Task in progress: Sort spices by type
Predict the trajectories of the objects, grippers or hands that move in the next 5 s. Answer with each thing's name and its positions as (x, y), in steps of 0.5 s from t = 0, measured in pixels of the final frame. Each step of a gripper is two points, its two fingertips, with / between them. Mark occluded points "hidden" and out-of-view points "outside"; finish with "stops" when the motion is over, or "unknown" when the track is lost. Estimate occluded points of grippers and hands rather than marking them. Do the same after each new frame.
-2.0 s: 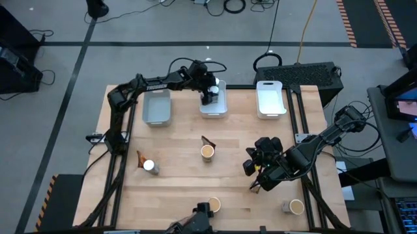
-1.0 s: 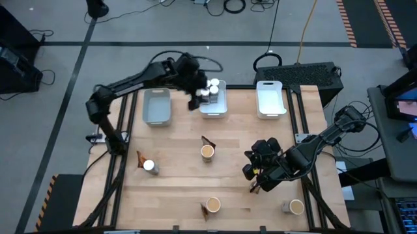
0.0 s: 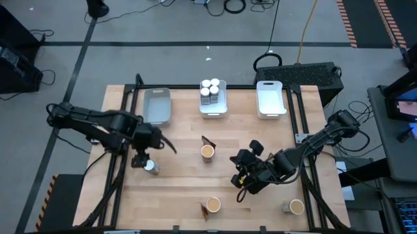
white-capped spice bottle: (151, 167) (151, 167) (151, 167) (151, 167) (151, 167) (154, 162) (158, 156) (165, 144) (166, 144) stops
robot's left gripper: (150, 147)/(149, 159) (150, 155)/(149, 167) (151, 156)/(150, 168) (152, 158)/(151, 171) (149, 159)/(148, 171) (151, 161)/(150, 170) (158, 156)/(161, 164) (162, 146)/(169, 150) (162, 143)/(169, 147) (164, 141)/(170, 147) (164, 140)/(171, 146)

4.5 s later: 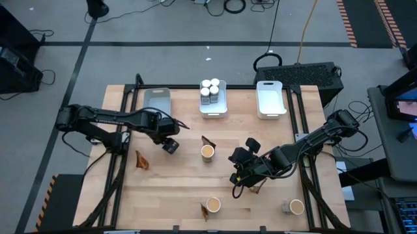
robot's left gripper: (164, 141)/(170, 147) (164, 140)/(171, 146) (165, 140)/(175, 146) (167, 133)/(178, 141) (174, 134)/(171, 149) (177, 136)/(168, 149) (175, 136)/(162, 145) (176, 140)/(163, 147) (175, 142)/(164, 147) (173, 139)/(168, 146) (168, 137)/(176, 142)

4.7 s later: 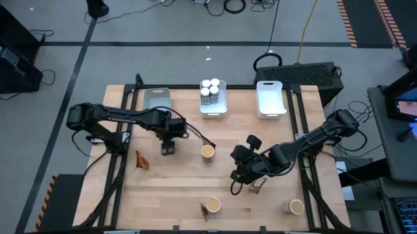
robot's left gripper: (170, 136)/(171, 145) (169, 139)/(177, 142) (169, 139)/(177, 143) (169, 140)/(177, 144) (169, 138)/(180, 144) (174, 131)/(176, 144) (176, 134)/(166, 144) (181, 138)/(170, 146) stops

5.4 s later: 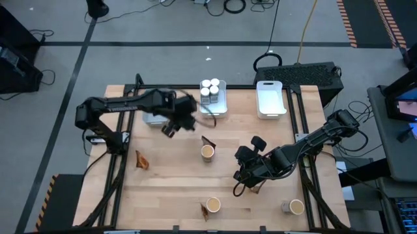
robot's left gripper: (189, 117)/(183, 124) (206, 94)/(206, 103) (205, 98)/(206, 107) (203, 97)/(204, 105) (203, 94)/(203, 105) (207, 96)/(207, 107) (210, 92)/(212, 103) (208, 83)/(212, 95) (175, 113)/(178, 125) (161, 127)/(165, 139) (183, 134)/(184, 145)
robot's right gripper: (236, 155)/(236, 155) (236, 153)/(236, 153) (236, 153)/(236, 153) (236, 153)/(236, 153) (236, 152)/(236, 152) (236, 152)/(236, 152) (237, 152)/(237, 152) (245, 141)/(245, 141) (252, 137)/(252, 137) (236, 141)/(236, 141) (231, 139)/(233, 136)

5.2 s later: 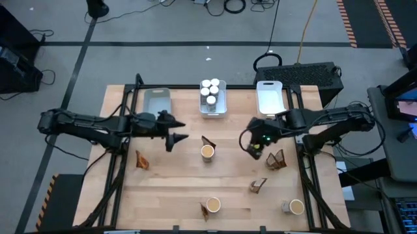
brown spice pouch: (272, 162) (272, 162) (272, 162) (272, 162) (272, 162) (271, 158) (259, 113) (266, 90) stops
robot's left gripper: (186, 125)/(189, 136) (187, 114)/(191, 124) stops
robot's right gripper: (249, 147)/(252, 143) (269, 147)/(273, 142) (268, 155)/(273, 151) (269, 163)/(273, 160) (273, 163)/(273, 163) (267, 157)/(267, 157) (264, 110)/(264, 110) (270, 88)/(270, 88) (268, 89)/(268, 89) stops

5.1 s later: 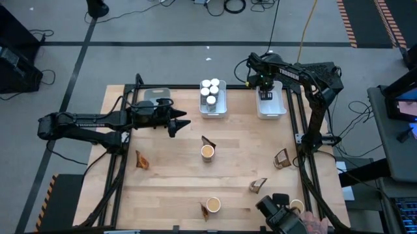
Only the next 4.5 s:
robot's right gripper: (266, 90)/(266, 89) (268, 90)/(267, 84) (273, 82)/(274, 74) (268, 104)/(274, 99) (281, 128)/(288, 124) (279, 149)/(286, 146) (280, 156)/(288, 153) (280, 159)/(288, 155) (274, 163)/(280, 161) (275, 163)/(277, 162)

